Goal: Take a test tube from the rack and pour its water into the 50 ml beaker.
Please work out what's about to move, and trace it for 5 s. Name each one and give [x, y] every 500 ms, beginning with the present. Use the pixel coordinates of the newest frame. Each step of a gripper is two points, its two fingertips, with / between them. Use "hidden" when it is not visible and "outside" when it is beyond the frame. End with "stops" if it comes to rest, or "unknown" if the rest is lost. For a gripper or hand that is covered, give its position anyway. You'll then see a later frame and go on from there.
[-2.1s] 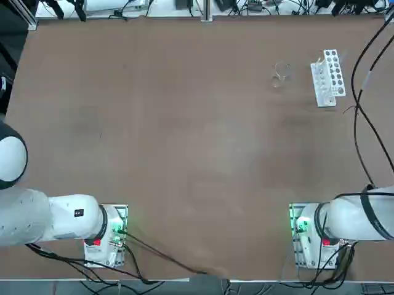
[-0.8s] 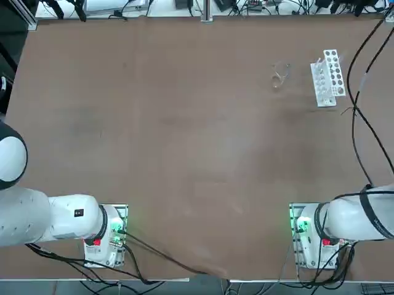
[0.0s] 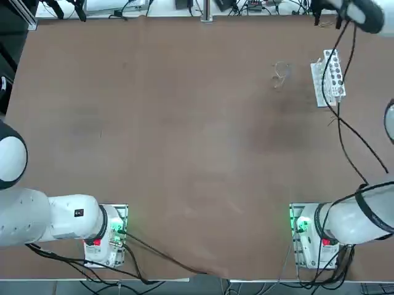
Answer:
right gripper: [316, 25]/[338, 29] [310, 32]/[331, 37] [319, 37]/[340, 43] [327, 41]/[347, 48] [331, 45]/[350, 52] [332, 48]/[350, 55] [332, 51]/[351, 58] [333, 53]/[352, 61] [334, 55]/[351, 62] [336, 56]/[348, 61] [340, 58]/[344, 60]

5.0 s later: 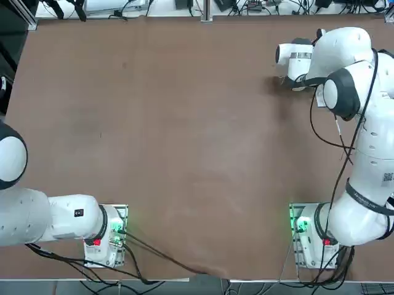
clear test tube: hidden hidden hidden hidden hidden hidden hidden [283, 49] [270, 62] [267, 64] [264, 66]
right gripper: [340, 58]/[344, 60] [341, 55]/[345, 57] [341, 53]/[346, 55] [340, 47]/[344, 49] [336, 38]/[340, 40] [324, 31]/[328, 33] [305, 31]/[309, 34] [291, 41]/[294, 44] [282, 56]/[285, 58] [278, 59]/[281, 62] [275, 62]/[277, 65]

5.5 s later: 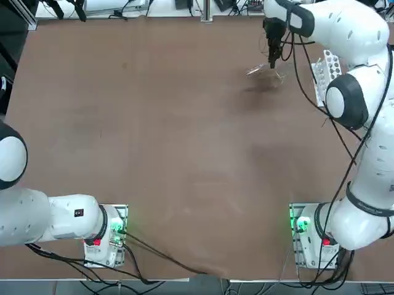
clear test tube: [260, 68] [262, 69] [263, 69] [264, 69] [265, 69] [266, 69] [268, 68] [270, 67] [273, 65] [280, 62] [295, 58]
right gripper: [272, 65]/[273, 68] [273, 67]/[274, 71] [274, 68]/[274, 73] [274, 68]/[275, 73] [275, 68]/[276, 74] [275, 68]/[276, 74] [276, 68]/[277, 73] [277, 67]/[278, 72] [280, 65]/[281, 70] [287, 62]/[288, 67] [304, 54]/[306, 58]

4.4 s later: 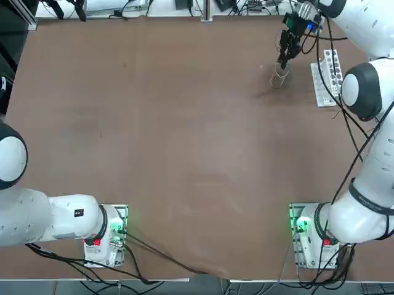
clear test tube: [275, 63] [295, 58] hidden hidden hidden hidden hidden hidden hidden hidden hidden
right gripper: [282, 64]/[283, 69] [300, 56]/[302, 60] [314, 50]/[316, 53] [327, 44]/[331, 47] [337, 41]/[341, 44] [342, 42]/[346, 45] [344, 43]/[348, 45] [343, 43]/[347, 46] [342, 44]/[347, 46] [342, 45]/[346, 47] [342, 48]/[346, 51]

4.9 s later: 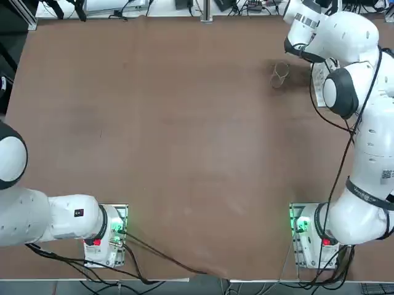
right gripper: [342, 47]/[346, 50] [341, 50]/[345, 53] [341, 52]/[345, 55] [340, 54]/[344, 56] [340, 54]/[344, 57] [339, 55]/[345, 58] [336, 55]/[348, 59] [334, 55]/[351, 60] [332, 53]/[352, 60] [332, 42]/[353, 49] [332, 35]/[353, 38]

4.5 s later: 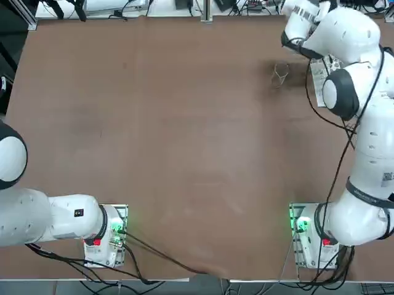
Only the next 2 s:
right gripper: [332, 42]/[353, 49] [332, 35]/[353, 38] [331, 27]/[354, 27] [330, 20]/[354, 17] [330, 12]/[353, 11]

